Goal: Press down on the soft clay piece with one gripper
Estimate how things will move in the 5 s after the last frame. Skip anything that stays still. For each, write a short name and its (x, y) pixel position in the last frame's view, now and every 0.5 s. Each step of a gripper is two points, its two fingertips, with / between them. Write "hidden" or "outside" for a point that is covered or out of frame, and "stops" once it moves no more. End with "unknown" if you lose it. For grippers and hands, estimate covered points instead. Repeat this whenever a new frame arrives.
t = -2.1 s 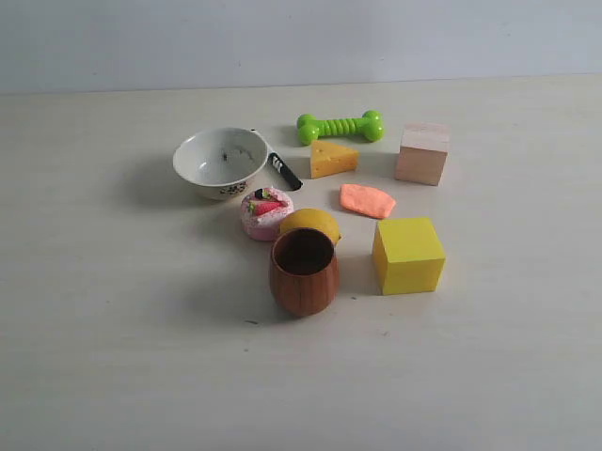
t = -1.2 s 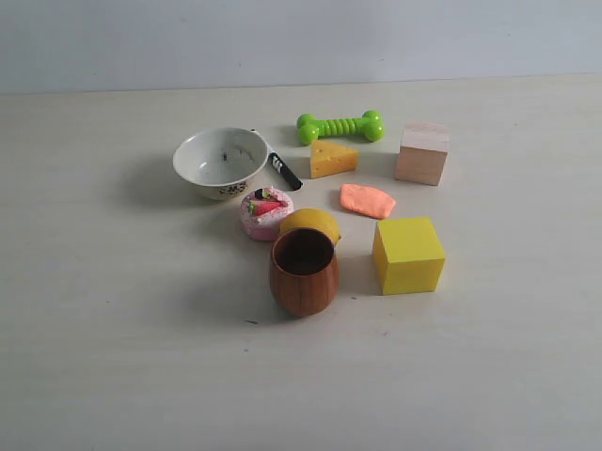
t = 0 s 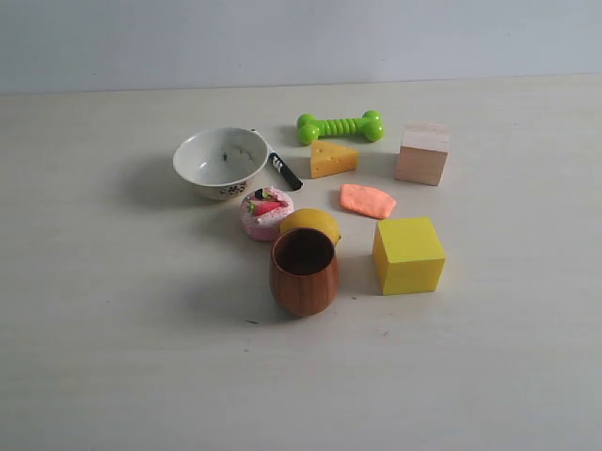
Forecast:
robot's right gripper: outside outside outside outside (409, 71)/(409, 71) (382, 96)/(383, 96) (358, 78)/(359, 78) (373, 135)/(374, 135) (378, 167)/(379, 167) (373, 188)/(373, 188) (364, 195)/(365, 196)

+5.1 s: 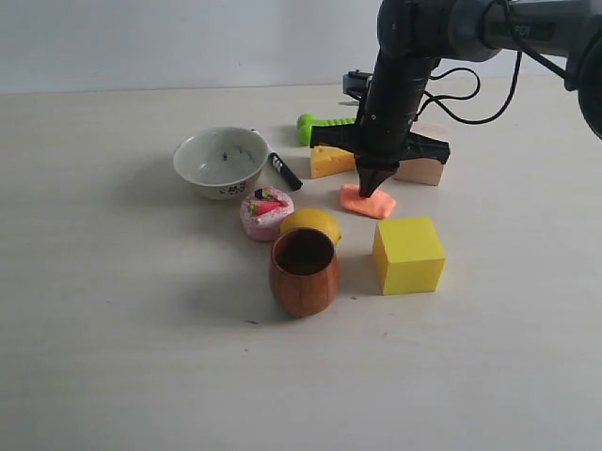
robot's right gripper: (364, 195)/(365, 195) (363, 207)/(363, 207) (363, 214)/(363, 214) (362, 216)/(363, 216) (362, 208)/(362, 208) (352, 199)/(370, 202) (349, 181)/(369, 185) (352, 194)/(368, 197) (362, 195)/(362, 195) (378, 109)/(378, 109) (440, 59)/(440, 60)

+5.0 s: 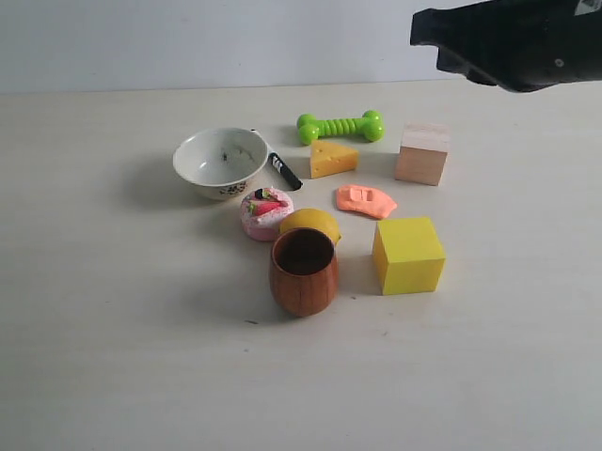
robot's right gripper: (440, 59)/(440, 60) (487, 3)/(488, 3) outside outside outside outside outside outside stops

